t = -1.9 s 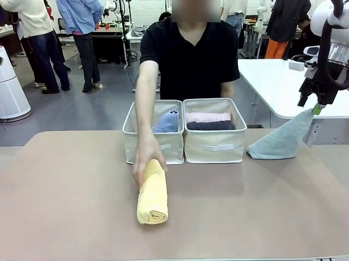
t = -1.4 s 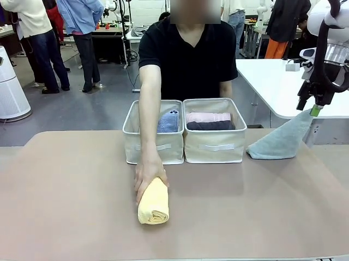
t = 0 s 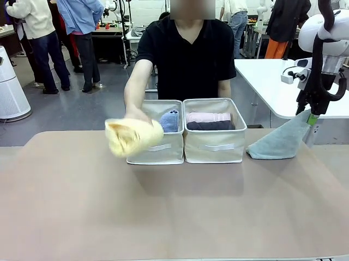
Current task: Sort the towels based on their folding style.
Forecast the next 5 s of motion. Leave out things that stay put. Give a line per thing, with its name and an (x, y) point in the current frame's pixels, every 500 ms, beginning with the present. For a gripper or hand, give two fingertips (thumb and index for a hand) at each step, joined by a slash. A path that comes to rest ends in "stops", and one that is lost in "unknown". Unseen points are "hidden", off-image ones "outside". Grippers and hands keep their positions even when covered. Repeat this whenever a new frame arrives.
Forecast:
yellow rolled towel: (134, 136) (135, 91) (141, 63) (173, 66) (192, 88) (211, 110) (215, 119) (215, 120) stops
light teal triangular folded towel: (283, 140) (283, 140) (283, 140) (285, 140) (305, 119) (324, 99) (322, 94) (299, 84) (291, 83) stops
human hand (as seen in image) on the left: (152, 124)/(133, 134) (142, 91)/(143, 97) (137, 69)/(153, 74) (167, 64)/(180, 78) (189, 86)/(204, 95) (211, 108)/(229, 112) (215, 116)/(227, 122) (225, 115)/(236, 124) (226, 116)/(240, 122) (220, 115)/(238, 116) (220, 115)/(238, 115)
robot's right gripper: (299, 116)/(310, 124) (302, 125)/(303, 126) (301, 123)/(305, 126) (305, 122)/(307, 124) (337, 89)/(340, 90) outside outside (325, 53)/(329, 54) (317, 58)/(320, 59) stops

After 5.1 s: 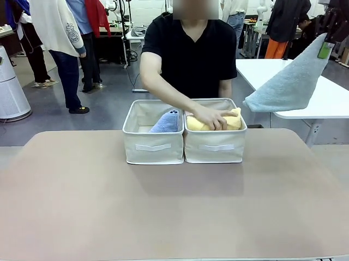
light teal triangular folded towel: (290, 83) (290, 83) (245, 59) (193, 63) (178, 80) (183, 79) (169, 86) (159, 93) (159, 102) (158, 113) (158, 119)
human hand (as seen in image) on the left: (220, 115)/(238, 115) (179, 85)/(177, 92) outside outside outside outside outside outside outside outside outside
robot's right gripper: (317, 56)/(321, 57) (317, 56)/(321, 57) (285, 37)/(287, 39) (212, 42)/(212, 43) (194, 59)/(194, 60) (198, 58)/(198, 60) (183, 61)/(183, 63) (172, 74)/(171, 76) (171, 82)/(171, 84) (172, 94)/(172, 96) (172, 104)/(171, 106)

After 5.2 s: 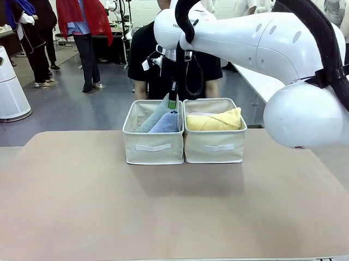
robot's right gripper: (172, 106)/(171, 108) (172, 113)/(172, 115) (173, 114)/(172, 119) (173, 113)/(171, 119) (174, 108)/(171, 117) (173, 106)/(171, 115) (175, 79)/(172, 88) (202, 60)/(199, 67) (246, 74)/(240, 82) (255, 85)/(250, 93) (258, 81)/(253, 90)

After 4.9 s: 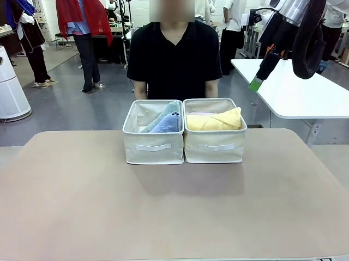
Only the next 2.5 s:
robot's right gripper: (257, 81)/(252, 90) (305, 65)/(319, 75) (341, 55)/outside (339, 57)/outside stops

